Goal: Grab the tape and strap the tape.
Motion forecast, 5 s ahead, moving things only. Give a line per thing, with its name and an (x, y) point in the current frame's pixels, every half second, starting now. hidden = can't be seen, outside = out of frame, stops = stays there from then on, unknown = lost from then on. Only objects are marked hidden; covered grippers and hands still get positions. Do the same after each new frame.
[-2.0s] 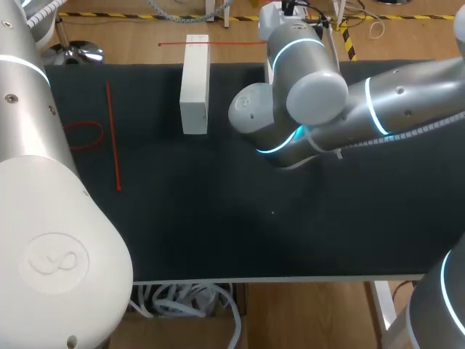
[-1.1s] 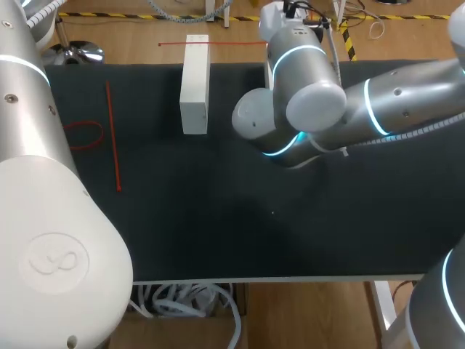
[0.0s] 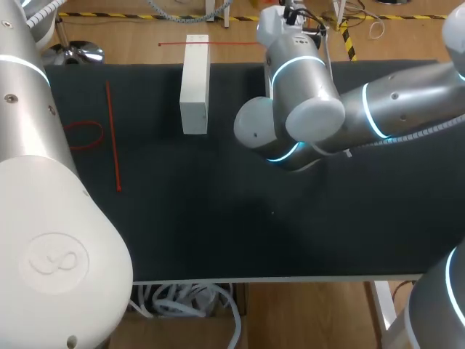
red cable tie: hidden (289, 15) (291, 16) (290, 16) (287, 16) (282, 15) (274, 12) (273, 11) (270, 10) (268, 8) (266, 7)
robot's right gripper: outside outside outside (286, 1) (285, 3) (280, 4) (273, 4) (274, 4) (274, 3) (273, 2) outside

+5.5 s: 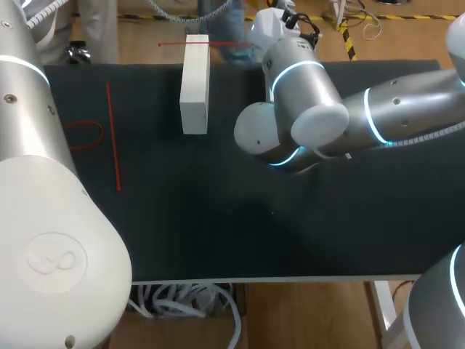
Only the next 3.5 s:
red cable tie: (265, 7) (263, 7) (260, 6) hidden hidden hidden hidden (216, 1)
robot's left gripper: outside outside outside outside outside outside outside (210, 3)
robot's right gripper: outside outside (269, 2) (266, 5) (261, 21) (267, 23) stops

